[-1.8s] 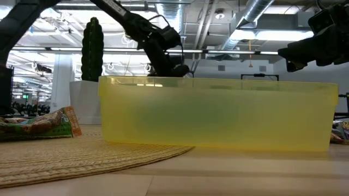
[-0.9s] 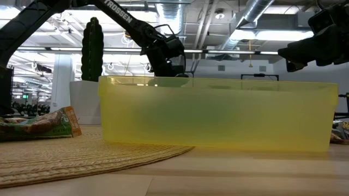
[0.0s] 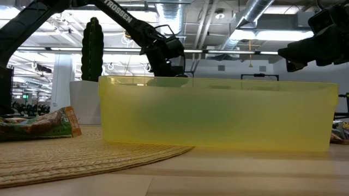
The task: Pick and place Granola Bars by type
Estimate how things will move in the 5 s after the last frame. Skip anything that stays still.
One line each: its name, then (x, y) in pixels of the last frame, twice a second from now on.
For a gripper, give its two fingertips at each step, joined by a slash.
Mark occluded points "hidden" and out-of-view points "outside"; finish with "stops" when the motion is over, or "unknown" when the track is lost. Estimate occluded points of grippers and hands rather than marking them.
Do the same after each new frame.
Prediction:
translucent yellow plastic bin: (218, 114) (218, 114) (218, 114) (218, 114) (218, 114) (218, 114) (218, 114) (219, 114) (220, 114) (222, 114) (231, 114)
round woven placemat: (63, 152) (63, 152) (63, 152) (63, 152) (63, 152) (63, 152) (63, 152) (64, 153) (65, 153) (67, 153) (75, 155)
green granola bar with orange ends: (33, 126) (33, 126) (33, 126) (33, 126) (33, 126) (33, 126) (33, 126) (34, 126) (34, 126) (36, 126) (40, 127)
green and white granola bar: (22, 122) (22, 122) (22, 122) (22, 122) (22, 122) (22, 122) (22, 122) (23, 122) (23, 122) (25, 123) (32, 123)
robot's left gripper: (171, 102)/(175, 103) (182, 95)/(185, 95) (170, 77)/(172, 77) (138, 72)/(136, 69) (81, 74)/(76, 64) outside outside outside outside outside outside

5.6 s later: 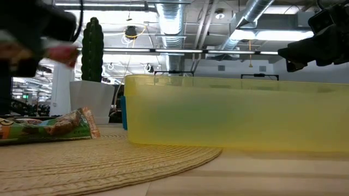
granola bar with red ends: (32, 52) (75, 27) (112, 10) (119, 24) (126, 38) (132, 49) hidden hidden hidden hidden hidden
robot's left gripper: (39, 58)/(39, 55) (117, 2)/outside (132, 7)/(132, 5) (144, 33)/(145, 31) (143, 48)/(143, 47) (138, 51)/(139, 51) (142, 56)/(143, 56) (169, 66)/(169, 66) (181, 82)/(182, 82) (178, 98)/(178, 98) (173, 100)/(177, 101)

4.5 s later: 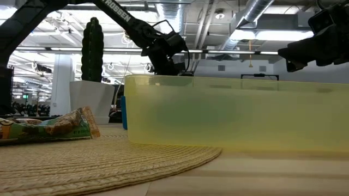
robot's left gripper: (178, 98)/(178, 98) (173, 100)/(177, 101) (175, 92)/(180, 93) (188, 68)/(190, 69) (181, 67)/(179, 67) (127, 63)/(126, 61) (84, 72)/(86, 69) (59, 93)/(63, 93) (56, 105)/(60, 108) (53, 122)/(62, 126) (55, 123)/(63, 126)

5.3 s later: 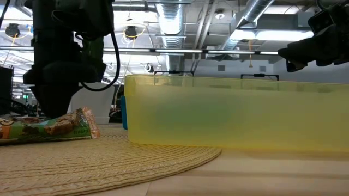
green and white granola bar: (43, 122) (56, 101) (70, 79) (111, 46) (139, 30) (146, 40) (153, 57) (162, 75) hidden hidden hidden
robot's left gripper: (55, 124)/(58, 126) (57, 123)/(58, 123) (79, 96)/(80, 96) (127, 46)/(127, 45) (154, 27)/(155, 27) (156, 38)/(156, 38) (153, 53)/(154, 53) (160, 80)/(161, 79) (156, 98)/(157, 98) (153, 99)/(158, 97) (169, 81)/(173, 80)

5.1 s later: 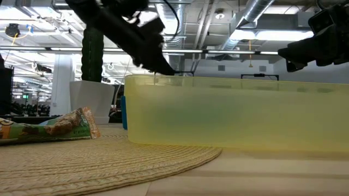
robot's left gripper: (170, 75)/(174, 75) (143, 70)/(143, 73) (134, 78)/(132, 81) (125, 84)/(122, 84) (86, 91)/(75, 83) (21, 89)/outside (24, 88)/(8, 73) (40, 91)/(22, 78) (37, 110)/(8, 98) (56, 123)/(35, 118) (59, 128)/(41, 126)

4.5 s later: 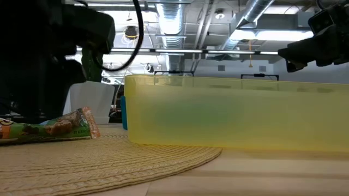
green granola bar with orange ends: (45, 128) (45, 128) (46, 127) (47, 127) (45, 126) (44, 103) (70, 77) (96, 50) (122, 24) (134, 45) (142, 58)
robot's left gripper: (56, 123)/(35, 118) (59, 128)/(41, 126) (59, 136)/(42, 138) (58, 135)/(48, 138) (47, 137)/(46, 137) (51, 113)/(47, 112) (114, 37)/(113, 35) (127, 4)/(127, 1) (139, 21)/(139, 19) (150, 50)/(151, 50) (147, 58)/(148, 58)

